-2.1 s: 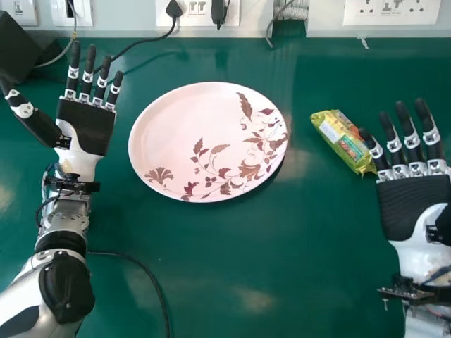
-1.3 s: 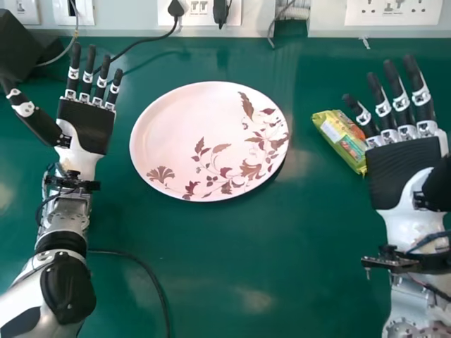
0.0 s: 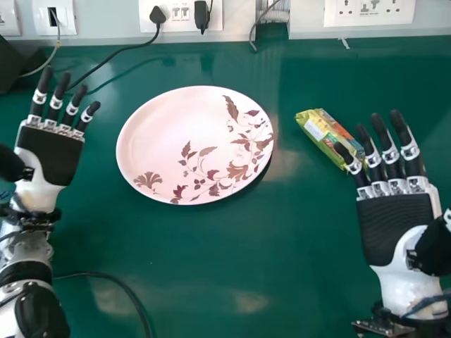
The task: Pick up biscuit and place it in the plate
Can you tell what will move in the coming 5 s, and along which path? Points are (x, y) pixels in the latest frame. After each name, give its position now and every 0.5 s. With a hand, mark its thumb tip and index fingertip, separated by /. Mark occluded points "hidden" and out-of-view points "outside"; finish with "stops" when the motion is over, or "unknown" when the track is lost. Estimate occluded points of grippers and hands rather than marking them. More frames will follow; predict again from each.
yellow-green biscuit packet: (330, 140) (342, 143) (354, 146) (366, 149) stops
left robot hand: (0, 120)/(49, 69) (0, 110)/(55, 66) (0, 100)/(62, 63) (0, 90)/(68, 60) (9, 78)/(82, 53) (21, 72)/(91, 50) (35, 68)/(102, 49) (44, 65)/(110, 48) (44, 63)/(111, 44) (42, 63)/(111, 41) (42, 62)/(111, 40)
right robot hand: (450, 183)/(395, 113) (425, 143)/(393, 85) (400, 103)/(391, 58) (374, 63)/(389, 30) (362, 55)/(386, 28) (345, 58)/(380, 28) (337, 61)/(376, 30) (333, 65)/(374, 35) (326, 78)/(372, 45) (322, 96)/(372, 58) (329, 106)/(378, 72)

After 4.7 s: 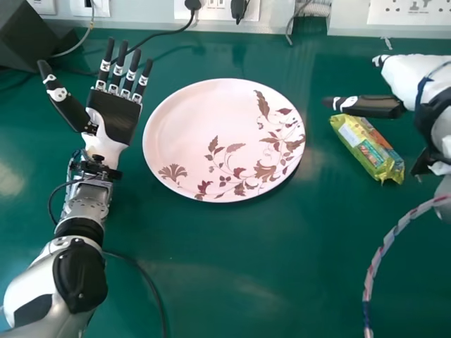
right robot hand: (324, 101)/(374, 65) (333, 110)/(381, 76) (335, 116)/(384, 84) (335, 128)/(380, 98) (332, 138)/(373, 109) (327, 148)/(366, 119) (330, 145)/(371, 120) (332, 140)/(374, 120) (330, 139)/(371, 121) (331, 143)/(365, 125) (333, 146)/(361, 127)

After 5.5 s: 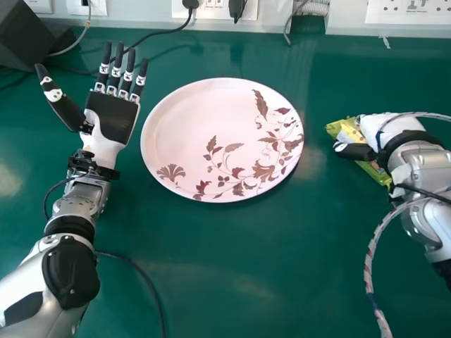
yellow-green biscuit packet: (364, 151) (364, 146) (364, 146) (367, 144) (371, 140) (373, 132) (374, 120) (374, 112) (370, 104) (367, 93) (353, 78)
left robot hand: (39, 66)/(108, 44) (37, 71)/(104, 45) (38, 71)/(106, 46) (41, 70)/(109, 47) (40, 70)/(108, 47) (41, 70)/(107, 47) (42, 70)/(108, 48) (42, 70)/(109, 48) (43, 69)/(109, 48) (43, 69)/(109, 48) (48, 67)/(113, 47)
right robot hand: (335, 145)/(359, 127) (336, 137)/(360, 120) (336, 136)/(360, 120) (338, 134)/(363, 118) (340, 127)/(367, 112) (342, 118)/(370, 101) (341, 106)/(370, 87) (338, 98)/(369, 77) (333, 90)/(366, 67) (328, 80)/(361, 55) (313, 65)/(346, 36)

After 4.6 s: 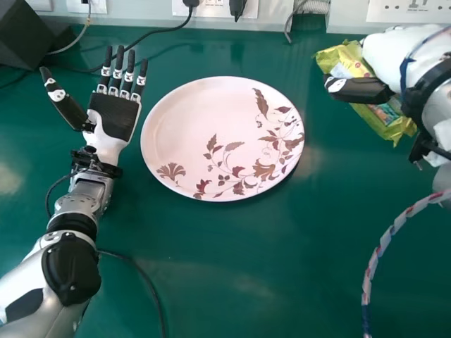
yellow-green biscuit packet: (366, 91) (350, 75) (333, 62) (313, 61) (294, 60) (278, 66) (264, 63) (252, 75) (253, 92) (251, 105) (246, 113)
left robot hand: (43, 69)/(109, 48) (49, 67)/(114, 47) (51, 66)/(115, 47) (50, 66)/(115, 46) (50, 65)/(115, 46) (50, 64)/(116, 45) (50, 64)/(116, 45) (53, 63)/(118, 45) (54, 62)/(120, 44) (57, 61)/(121, 42) (59, 59)/(122, 41)
right robot hand: (326, 77)/(359, 52) (310, 61)/(342, 32) (294, 49)/(326, 17) (274, 49)/(304, 15) (254, 48)/(285, 15) (242, 58)/(268, 24) (227, 51)/(255, 20) (219, 65)/(245, 35) (221, 82)/(245, 56) (221, 96)/(244, 72) (217, 103)/(239, 81)

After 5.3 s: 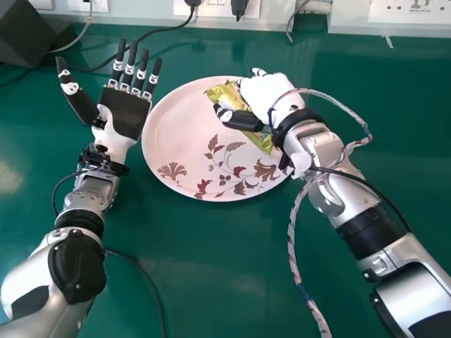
yellow-green biscuit packet: (244, 117) (241, 120) (238, 124) (235, 127) (235, 127) (238, 127) stops
left robot hand: (60, 58)/(123, 40) (63, 59)/(124, 42) (65, 60)/(126, 44) (67, 61)/(127, 46) (66, 61)/(124, 47) (68, 58)/(128, 43) (66, 58)/(127, 44) (65, 58)/(126, 44) (66, 58)/(127, 44) (72, 57)/(132, 45) (77, 57)/(135, 47)
right robot hand: (216, 107)/(237, 85) (213, 113)/(233, 91) (210, 118)/(229, 96) (207, 123)/(225, 100) (205, 125)/(222, 99) (209, 121)/(219, 96) (211, 111)/(225, 82) (213, 102)/(231, 69) (217, 94)/(236, 58) (224, 84)/(249, 43) (228, 73)/(252, 26)

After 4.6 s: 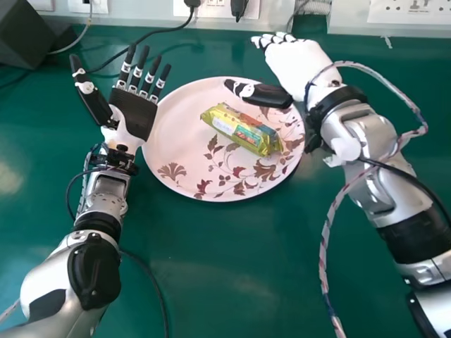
left robot hand: (73, 56)/(133, 46) (78, 58)/(136, 48) (80, 58)/(136, 49) (84, 60)/(137, 51) (82, 61)/(137, 52) (82, 61)/(136, 53) (80, 62)/(134, 54) (74, 62)/(130, 51) stops
right robot hand: (226, 82)/(252, 40) (228, 70)/(252, 22) (234, 57)/(261, 8) (243, 40)/(278, 0) (251, 45)/(289, 0) (283, 33)/(311, 0) (315, 23)/(331, 0) (339, 31)/(344, 0) (359, 46)/(359, 0) (396, 44)/(388, 0) (450, 49)/(430, 0)

